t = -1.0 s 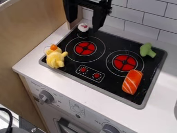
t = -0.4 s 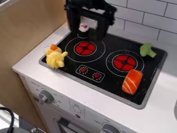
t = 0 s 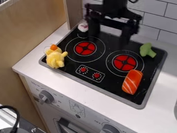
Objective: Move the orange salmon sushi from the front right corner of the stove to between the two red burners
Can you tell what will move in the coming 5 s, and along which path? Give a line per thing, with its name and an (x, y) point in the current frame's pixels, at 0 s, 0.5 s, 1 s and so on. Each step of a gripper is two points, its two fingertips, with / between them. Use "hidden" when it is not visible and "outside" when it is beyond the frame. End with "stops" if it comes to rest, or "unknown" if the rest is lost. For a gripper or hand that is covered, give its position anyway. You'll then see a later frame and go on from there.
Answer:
orange salmon sushi: (132, 82) (132, 82) (132, 82) (131, 80) (130, 76) (129, 72) (123, 61) (110, 42) (99, 44) (98, 51) (99, 53)
black gripper: (93, 39)/(122, 48) (115, 57)/(144, 66) (121, 73)/(150, 83) (119, 76)/(145, 85) (118, 74)/(143, 81) (118, 71)/(140, 78) (113, 61)/(133, 66) (101, 43)/(120, 48) (90, 46)/(107, 51) (89, 53)/(107, 59) (88, 52)/(109, 58)

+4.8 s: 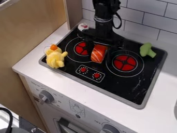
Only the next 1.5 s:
black gripper: (89, 56)/(108, 63) (87, 46)/(109, 52) (84, 40)/(106, 46) (83, 33)/(105, 40)

